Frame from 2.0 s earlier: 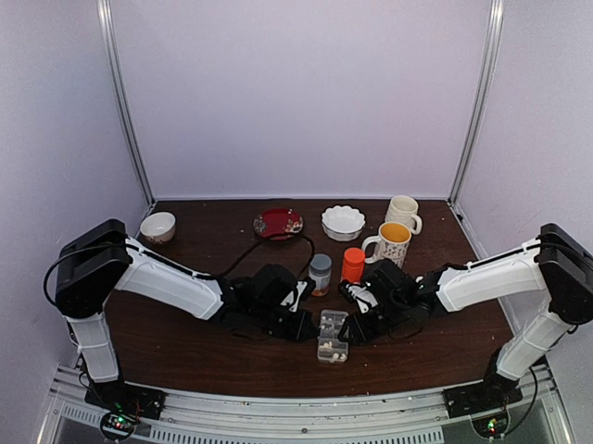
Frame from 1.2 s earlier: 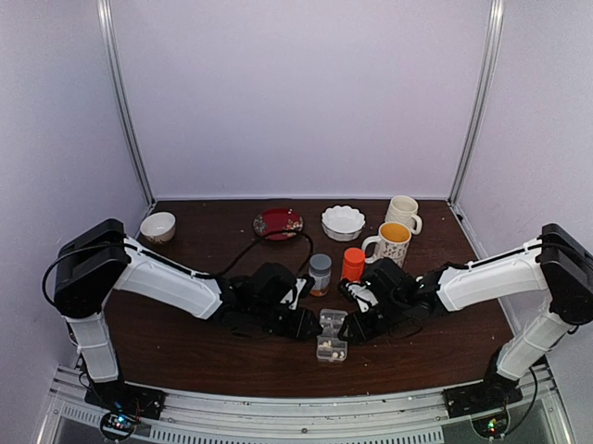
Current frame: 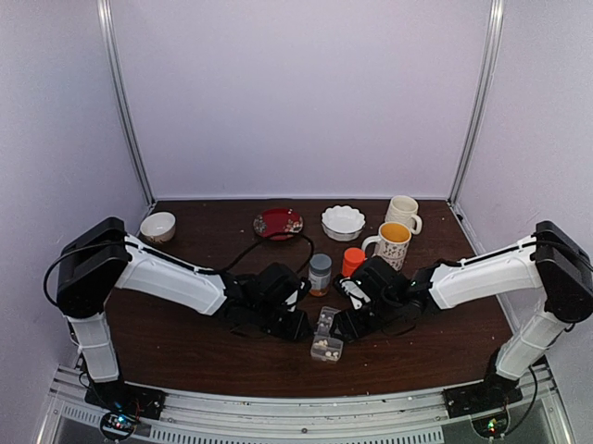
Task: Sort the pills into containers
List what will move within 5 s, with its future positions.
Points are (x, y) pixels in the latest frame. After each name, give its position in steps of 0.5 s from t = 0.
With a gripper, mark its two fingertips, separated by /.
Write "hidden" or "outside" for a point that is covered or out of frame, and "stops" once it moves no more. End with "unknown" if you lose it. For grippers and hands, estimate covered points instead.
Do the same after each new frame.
robot's left gripper: (302, 332)/(310, 334) (300, 328)/(308, 330) (305, 330)/(311, 331) (308, 335)/(313, 336) (310, 335)/(316, 336) (307, 329)/(313, 331) (303, 324)/(310, 326) (302, 323)/(309, 325) (302, 323)/(309, 325) (299, 324)/(306, 326) (298, 319)/(310, 322)
robot's right gripper: (331, 334)/(351, 325) (330, 333)/(350, 323) (331, 331)/(352, 321) (331, 332)/(354, 321) (331, 332)/(354, 321) (331, 332)/(354, 321) (331, 331)/(354, 320) (339, 318)/(351, 311) (331, 326)/(331, 326) (322, 327)/(322, 327) (322, 327)/(322, 327)

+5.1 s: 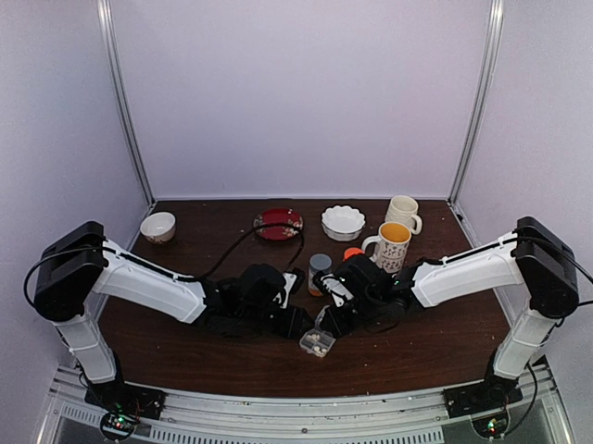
robot's left gripper: (300, 321)/(313, 325) (301, 318)/(313, 321) (294, 322)/(310, 326) (300, 324)/(316, 327) (295, 321)/(307, 323) (299, 319)/(310, 321) (309, 324)/(319, 326) (316, 325)/(323, 326) stops
robot's right gripper: (322, 327)/(322, 327) (322, 327)/(322, 327) (323, 327)/(323, 327) (323, 327)/(323, 327) (323, 326)/(323, 326) (324, 326)/(324, 326) (325, 326)/(325, 326) (331, 326)/(331, 326) (341, 329)/(351, 326) (335, 332)/(344, 331) (333, 330)/(342, 330)

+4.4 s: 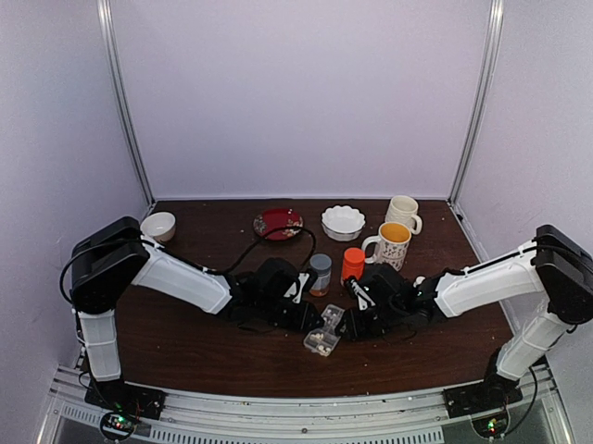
robot's left gripper: (316, 324)/(323, 325) (314, 323)/(321, 323) (314, 323)/(320, 323) (312, 323)/(319, 323) (309, 324)/(318, 326) (309, 324)/(318, 325) (308, 327)/(320, 330) (309, 327)/(319, 328) (305, 331)/(320, 333) (302, 330)/(318, 333) (307, 328)/(320, 331)

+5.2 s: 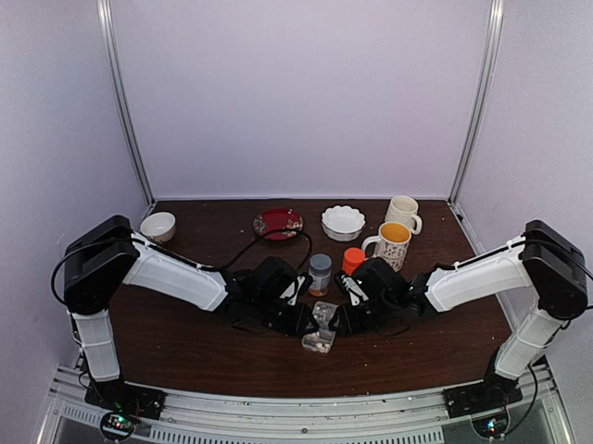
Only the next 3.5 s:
robot's left gripper: (308, 329)/(317, 330) (307, 328)/(318, 329) (287, 316)/(305, 319) (227, 272)/(250, 276) (162, 249)/(196, 250) (132, 243)/(169, 246) (113, 240)/(148, 240) (118, 236)/(150, 239)
robot's right gripper: (330, 326)/(339, 324) (331, 326)/(339, 324) (341, 314)/(352, 311) (397, 248)/(412, 247) (447, 218)/(483, 222) (458, 223)/(493, 227) (451, 235)/(484, 236) (447, 235)/(479, 237)

